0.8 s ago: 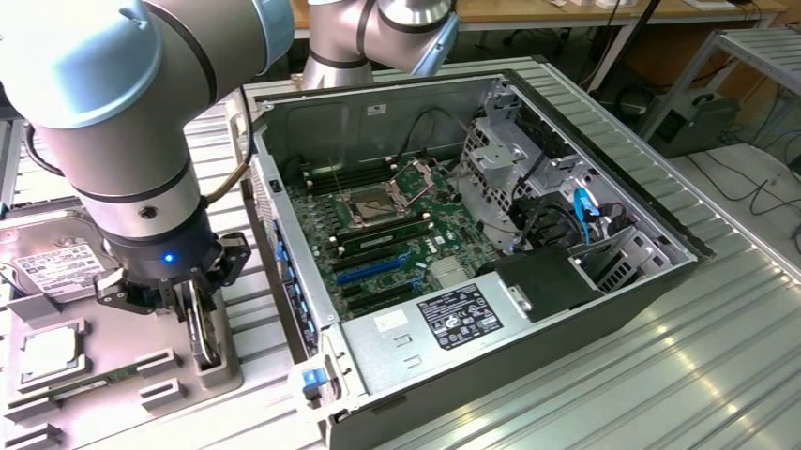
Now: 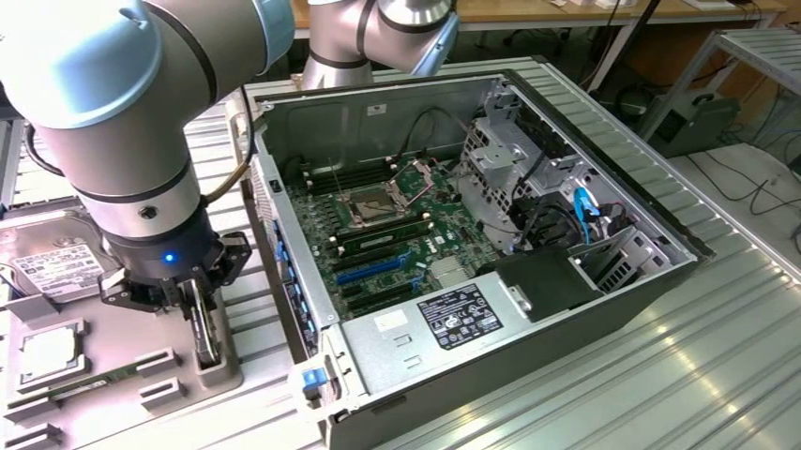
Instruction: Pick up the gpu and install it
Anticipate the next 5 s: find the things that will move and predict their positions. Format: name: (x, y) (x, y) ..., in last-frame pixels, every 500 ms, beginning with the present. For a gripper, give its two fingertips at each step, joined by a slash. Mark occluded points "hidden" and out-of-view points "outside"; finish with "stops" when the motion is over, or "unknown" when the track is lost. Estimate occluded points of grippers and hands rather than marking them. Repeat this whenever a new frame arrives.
graphics card: (200, 320) (197, 313) (193, 306) (189, 299) (183, 287) (176, 271) (167, 252) (160, 238) (153, 224) (146, 209) (138, 190)
gripper: (207, 306)/(189, 312) (207, 306)/(189, 312) (203, 297)/(185, 304) (198, 285)/(179, 292) (193, 273)/(173, 280) (188, 260)/(166, 267) (179, 239)/(155, 245) (173, 226)/(149, 232) (169, 213)/(143, 219) (162, 197)/(135, 202) (155, 179)/(127, 184)

